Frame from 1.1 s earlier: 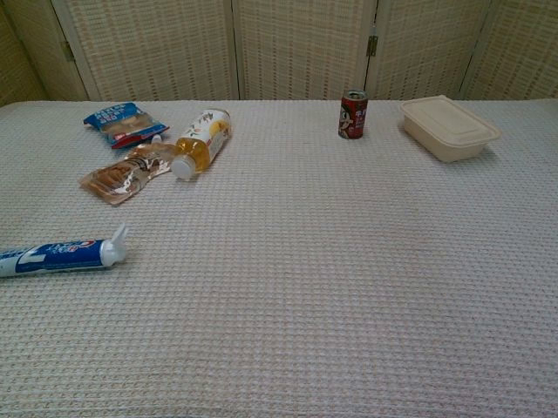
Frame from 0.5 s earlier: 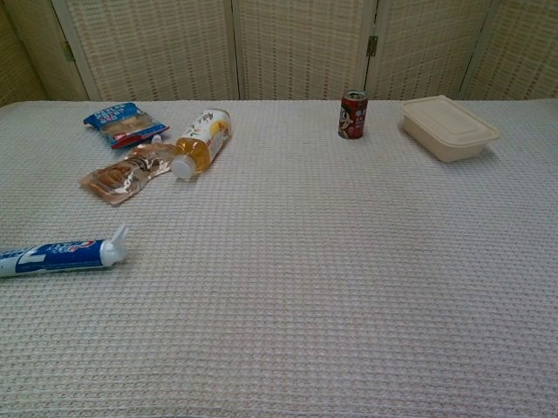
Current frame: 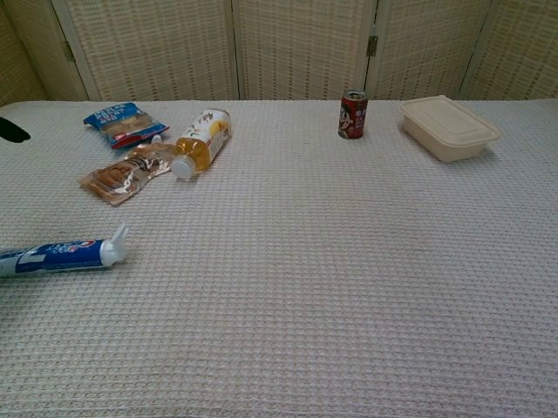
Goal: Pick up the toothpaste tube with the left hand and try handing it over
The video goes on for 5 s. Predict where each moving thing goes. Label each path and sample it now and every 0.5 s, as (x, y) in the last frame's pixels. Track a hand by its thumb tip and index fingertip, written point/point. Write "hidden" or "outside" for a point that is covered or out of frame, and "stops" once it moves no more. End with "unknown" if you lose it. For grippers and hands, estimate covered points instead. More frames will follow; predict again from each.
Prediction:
blue and white toothpaste tube: (55, 257) (55, 257) (55, 257) (53, 252) (58, 248) (68, 246) (99, 203) (168, 174) (209, 165) (213, 163) (210, 150)
left robot hand: (0, 233)/(30, 138) (44, 274)/(97, 195) (52, 280)/(91, 225) (46, 262)/(68, 228) (53, 259)/(67, 238) (63, 258)/(70, 237) (95, 218)/(100, 193) (157, 190)/(166, 160) (195, 182)/(205, 152) (198, 181)/(208, 150) (193, 169)/(201, 137)
right robot hand: outside outside outside outside outside outside outside (458, 107)/(397, 54) (329, 116)/(286, 83) (314, 126)/(277, 98) (327, 128)/(296, 105)

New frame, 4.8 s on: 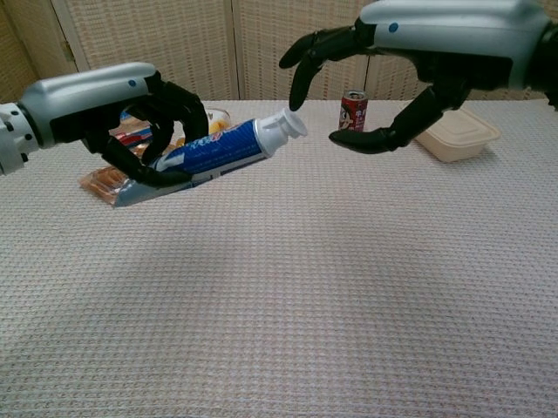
blue and white toothpaste tube: (210, 159) (210, 137) (226, 129) (237, 117) (240, 106) (237, 108) (228, 113) (228, 114) (227, 116) (217, 134) (177, 185)
left robot hand: (193, 177)/(201, 145) (194, 159)/(200, 125) (211, 155)/(214, 117) (223, 147)/(224, 107) (226, 137)/(225, 96) (222, 136)/(222, 98) (216, 139)/(216, 102) (217, 141)/(217, 102) (218, 143)/(217, 102) (208, 158)/(208, 121) (168, 200)/(175, 173)
right robot hand: (330, 137)/(294, 110) (323, 116)/(298, 98) (304, 43)/(268, 42) (259, 0)/(242, 5) (200, 0)/(221, 0) (193, 8)/(211, 1) (203, 42)/(199, 7) (190, 40)/(191, 5) (182, 30)/(191, 2) outside outside

